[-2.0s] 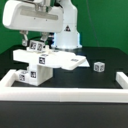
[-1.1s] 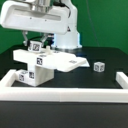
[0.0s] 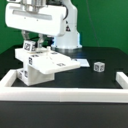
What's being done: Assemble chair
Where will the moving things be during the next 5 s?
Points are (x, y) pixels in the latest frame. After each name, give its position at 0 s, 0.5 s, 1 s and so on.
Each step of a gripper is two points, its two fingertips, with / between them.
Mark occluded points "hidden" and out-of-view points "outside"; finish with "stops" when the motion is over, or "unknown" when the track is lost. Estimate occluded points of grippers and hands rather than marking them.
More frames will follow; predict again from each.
gripper: (29, 45)/(37, 47) (28, 45)/(37, 47) (22, 43)/(42, 45) (22, 41)/(43, 42) (24, 41)/(44, 40) (21, 40)/(41, 40) (21, 40)/(41, 40) (19, 40)/(39, 39) (18, 41)/(37, 38) (19, 43)/(38, 41) (19, 44)/(37, 41)

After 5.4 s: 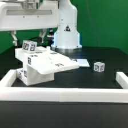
white tagged cube nut: (29, 46) (30, 47) (29, 47) (25, 47) (22, 47) stops
white chair seat and backrest assembly: (42, 65) (42, 65) (41, 65) (39, 65) (36, 65) (35, 66) stops
gripper: (19, 45)/(38, 42) (22, 44)/(33, 43) (23, 44)/(32, 43) (21, 44)/(30, 44) (20, 44)/(28, 45) (20, 43)/(28, 45) (14, 43)/(33, 45) (11, 43)/(33, 45) (11, 43)/(32, 43) (11, 43)/(29, 42) (15, 43)/(25, 42)

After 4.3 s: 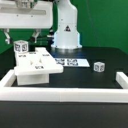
white tagged cube nut: (21, 47) (21, 47) (21, 47) (20, 47) (18, 47) stops
white chair seat and backrest assembly: (35, 66) (35, 66) (35, 66) (31, 66) (28, 66) stops
gripper: (11, 43)/(31, 42) (12, 43)/(28, 42) (16, 43)/(24, 42) (15, 42)/(24, 43) (15, 42)/(24, 43) (14, 42)/(26, 44) (9, 41)/(30, 44) (8, 42)/(29, 43) (10, 43)/(28, 42) (10, 44)/(26, 42) (9, 47)/(26, 44)

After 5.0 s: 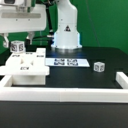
white tagged cube nut: (17, 47) (18, 47) (19, 46) (18, 46) (18, 46) (17, 46) (18, 47) (19, 47) (20, 47) (20, 47) (21, 47)
white chair seat and backrest assembly: (27, 66) (26, 66) (26, 66) (25, 66) (25, 66) (24, 66) (24, 66) (25, 66) (26, 66) (26, 66) (27, 66)
gripper: (9, 47)/(26, 44) (13, 46)/(24, 45) (14, 46)/(23, 45) (13, 45)/(23, 46) (14, 45)/(23, 47) (16, 45)/(23, 47) (17, 45)/(22, 48) (20, 46)/(22, 48) (22, 47)/(21, 48) (23, 46)/(21, 49) (20, 46)/(27, 49)

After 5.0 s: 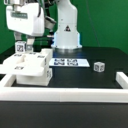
white chair seat and backrest assembly: (27, 66) (27, 66) (27, 66) (27, 66) (27, 66) (27, 66) (27, 67) (28, 67) (30, 67) (31, 67) (31, 67)
gripper: (20, 46)/(27, 49) (16, 46)/(30, 49) (13, 47)/(32, 49) (13, 47)/(30, 49) (17, 47)/(26, 48) (17, 47)/(24, 48) (18, 47)/(22, 49) (20, 48)/(21, 49) (21, 48)/(20, 49) (23, 49)/(19, 49) (24, 49)/(21, 50)

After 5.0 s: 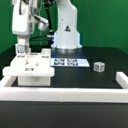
white tagged cube nut: (22, 49) (22, 49) (22, 49) (22, 49) (22, 49) (22, 49) (22, 49) (23, 48) (24, 48) (25, 48) (24, 49)
white chair seat and backrest assembly: (31, 67) (31, 67) (31, 67) (31, 67) (31, 67) (31, 67) (30, 67) (29, 67) (28, 67) stops
gripper: (24, 49)/(21, 50) (21, 48)/(26, 51) (19, 49)/(32, 52) (17, 49)/(33, 51) (21, 49)/(28, 51) (23, 49)/(27, 51) (25, 50)/(26, 51) (26, 50)/(24, 51) (28, 50)/(22, 50) (30, 51)/(22, 51) (33, 51)/(18, 52)

